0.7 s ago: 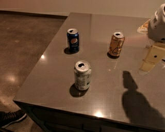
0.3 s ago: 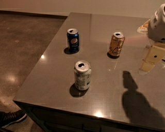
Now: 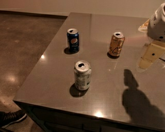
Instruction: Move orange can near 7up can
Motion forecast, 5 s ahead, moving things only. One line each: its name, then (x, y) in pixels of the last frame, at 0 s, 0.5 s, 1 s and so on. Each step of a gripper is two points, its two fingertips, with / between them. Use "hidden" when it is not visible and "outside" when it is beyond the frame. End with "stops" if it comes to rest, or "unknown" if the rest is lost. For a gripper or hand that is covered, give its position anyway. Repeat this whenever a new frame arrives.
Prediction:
orange can: (117, 45) (117, 45) (117, 45) (117, 45) (117, 45) (117, 45) (116, 45) (116, 44) (115, 44) (118, 50) (119, 61)
robot gripper: (140, 70)/(139, 30) (132, 65)/(139, 29) (123, 57)/(137, 28) (116, 50)/(133, 27) (113, 46)/(129, 26) (113, 47)/(127, 27) (113, 47)/(125, 30) (113, 47)/(122, 34) (114, 47)/(119, 37) (117, 53)/(121, 42) (120, 65)/(123, 50)

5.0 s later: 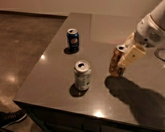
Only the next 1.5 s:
orange can: (119, 61) (114, 69) (109, 76) (106, 77)
robot gripper: (120, 65)/(123, 50) (116, 74)/(117, 57) (111, 82)/(111, 64) (109, 83)/(109, 65)

